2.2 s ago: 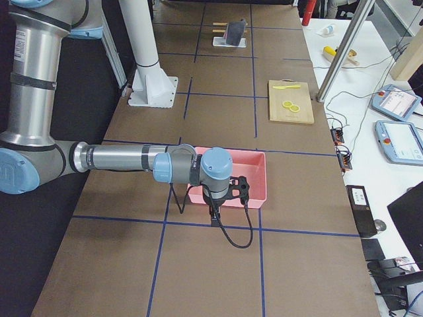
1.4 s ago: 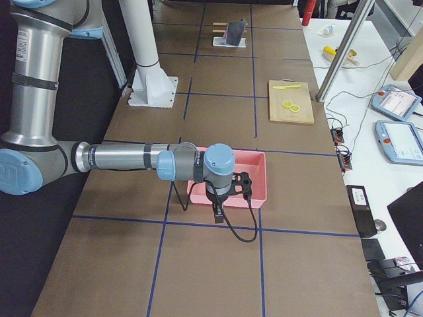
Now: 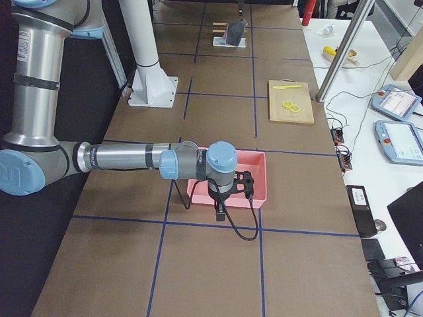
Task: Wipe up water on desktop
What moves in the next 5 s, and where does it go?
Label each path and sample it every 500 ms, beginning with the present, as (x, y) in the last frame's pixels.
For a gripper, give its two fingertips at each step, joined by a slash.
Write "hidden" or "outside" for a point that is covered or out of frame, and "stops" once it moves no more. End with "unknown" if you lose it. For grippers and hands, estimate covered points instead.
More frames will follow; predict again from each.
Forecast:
gray cloth: (235, 33) (235, 33) (235, 33) (235, 33) (235, 33) (235, 32) (238, 30) (242, 29) (245, 30) (244, 34) (243, 40)
robot's left gripper: (241, 12)/(240, 16) (238, 17)/(238, 22) (237, 19)/(237, 24) (237, 22)/(236, 25) (237, 24)/(237, 25) (237, 23)/(237, 23) (237, 22)/(237, 22) (242, 20)/(242, 20) (246, 19)/(246, 19) (245, 24)/(246, 24) (244, 30)/(244, 30)
robot's right gripper: (218, 194)/(220, 216) (218, 194)/(219, 216) (218, 194)/(219, 217) (218, 194)/(219, 217) (217, 195)/(219, 217) (217, 195)/(219, 217) (220, 192)/(223, 214) (230, 175)/(239, 195) (235, 155)/(249, 169) (242, 119)/(257, 131) (240, 83)/(254, 93)

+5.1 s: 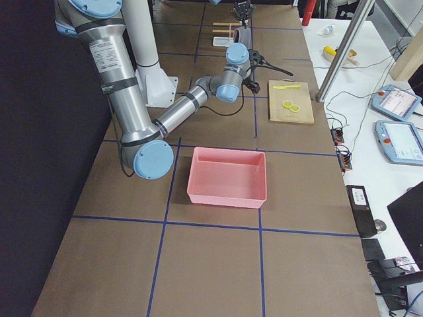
gray cloth: (243, 40) (241, 46) (240, 51) (234, 55) (231, 58) (231, 61) (231, 72) (232, 85) (232, 90) (231, 93) (231, 95)
robot's left gripper: (244, 31)/(244, 31) (241, 38)/(242, 38) (239, 39)/(240, 39) (234, 41)/(234, 41) (233, 41)/(234, 41) (231, 41)/(235, 41) (224, 41)/(237, 38) (226, 42)/(234, 44) (232, 30)/(233, 37) (241, 6)/(237, 14) outside/(233, 1)
robot's right gripper: (239, 81)/(254, 90) (229, 68)/(243, 75) (222, 63)/(237, 70) (222, 63)/(235, 70) (225, 67)/(231, 70) (228, 68)/(229, 69) (229, 72)/(229, 72) (233, 83)/(234, 83) (236, 86)/(236, 86) (234, 89)/(234, 90) (231, 92)/(231, 92)

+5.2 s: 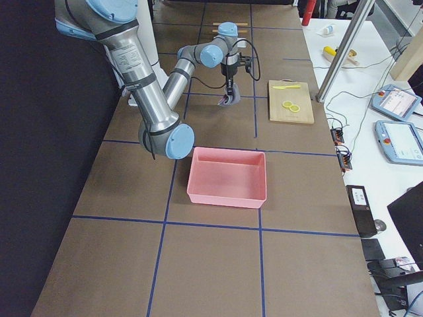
gray cloth: (231, 96) (227, 110) (228, 107) (229, 103) (229, 105) (227, 116) (228, 113) (229, 111) (228, 106) (228, 102) (231, 107)
robot's right gripper: (229, 96)/(229, 96) (224, 112)/(223, 112) (224, 112)/(224, 112) (223, 95)/(223, 95) (220, 103)/(220, 103) (217, 124)/(217, 125) (214, 137)/(214, 137) (220, 112)/(220, 112) (218, 89)/(218, 89) (217, 100)/(217, 100) (217, 121)/(217, 121)

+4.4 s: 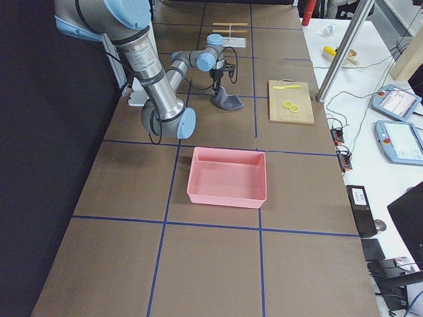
gray cloth: (227, 100) (230, 106) (234, 111) (237, 116) (246, 121) (244, 133) (233, 151) (228, 168) (224, 183) stops
robot's right gripper: (217, 94)/(217, 94) (217, 115)/(217, 115) (218, 127)/(218, 127) (231, 115)/(231, 116) (246, 114)/(246, 114) (237, 132)/(237, 133) (226, 154)/(226, 155) (225, 155)/(226, 160) (223, 155)/(227, 173) (215, 180)/(217, 201) (208, 196)/(209, 219)

